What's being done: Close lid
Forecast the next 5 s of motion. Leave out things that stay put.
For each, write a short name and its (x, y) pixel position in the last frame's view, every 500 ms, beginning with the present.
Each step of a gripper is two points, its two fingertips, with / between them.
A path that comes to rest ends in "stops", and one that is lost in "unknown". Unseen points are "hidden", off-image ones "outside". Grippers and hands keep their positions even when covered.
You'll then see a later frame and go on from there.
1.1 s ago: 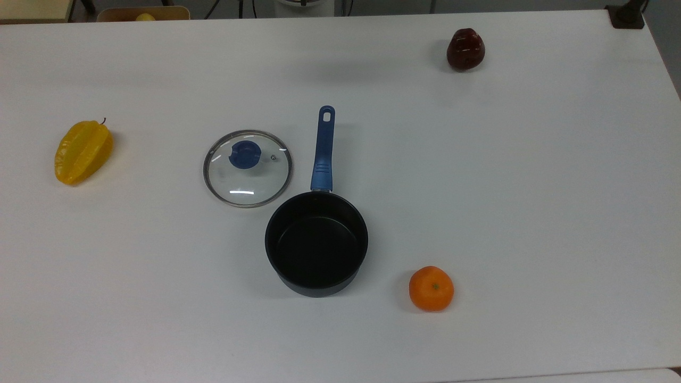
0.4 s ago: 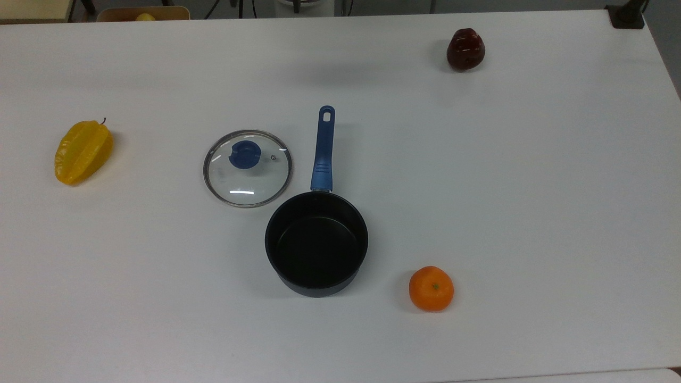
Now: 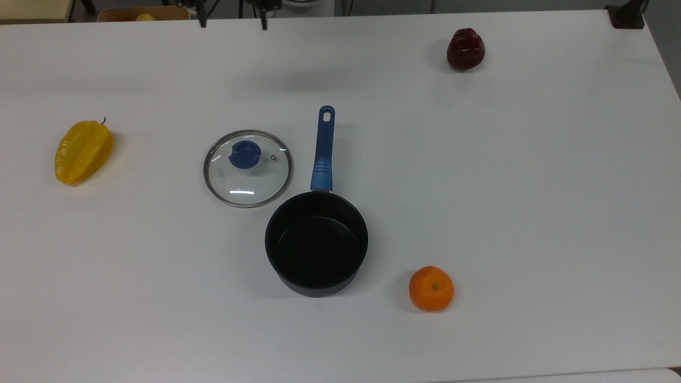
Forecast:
glass lid with blue knob: (248, 168) (248, 168) (248, 168) (248, 168) (247, 169) (239, 165) (234, 154) (277, 174) (297, 208) (309, 233) (312, 237)
gripper: (207, 24)/(263, 27) (199, 91)/(249, 92) (209, 124)/(256, 126) (225, 150)/(269, 153) (233, 155)/(262, 157) (226, 156)/(255, 160) (205, 126)/(239, 131) (257, 154)/(294, 156) (283, 209)/(319, 209) (293, 220)/(327, 218) (293, 220)/(327, 219)

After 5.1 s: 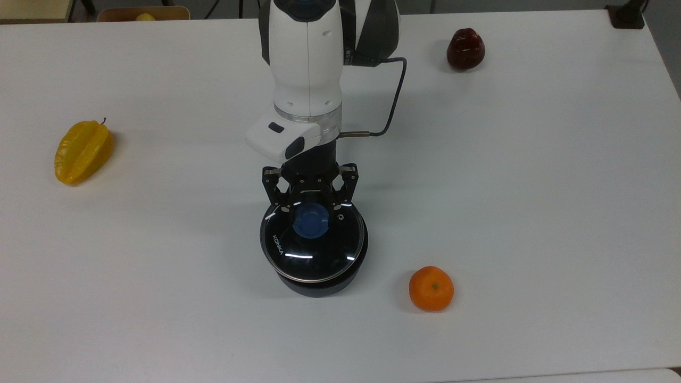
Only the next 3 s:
gripper: (294, 220)/(328, 219) (301, 227)/(335, 226) (301, 228)/(335, 226) (304, 227)/(338, 225) (299, 224)/(346, 221) (291, 204)/(344, 202) (261, 95)/(317, 96)

